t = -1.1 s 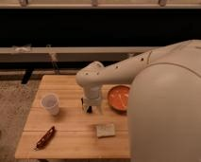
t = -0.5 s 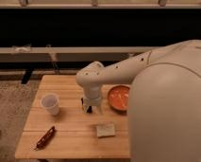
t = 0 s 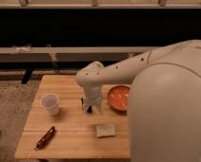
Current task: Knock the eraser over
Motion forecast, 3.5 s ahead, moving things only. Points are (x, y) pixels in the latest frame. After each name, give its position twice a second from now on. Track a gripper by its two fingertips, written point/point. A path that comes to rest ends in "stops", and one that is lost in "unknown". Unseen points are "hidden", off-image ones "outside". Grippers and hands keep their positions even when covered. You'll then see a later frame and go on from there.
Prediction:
robot's right gripper: (85, 111)/(103, 112) (85, 111)/(103, 112) (85, 111)/(103, 112) (82, 103)/(101, 104) (83, 89)/(101, 91) (86, 88)/(102, 90) (88, 94)/(104, 95) (89, 105)/(106, 107)

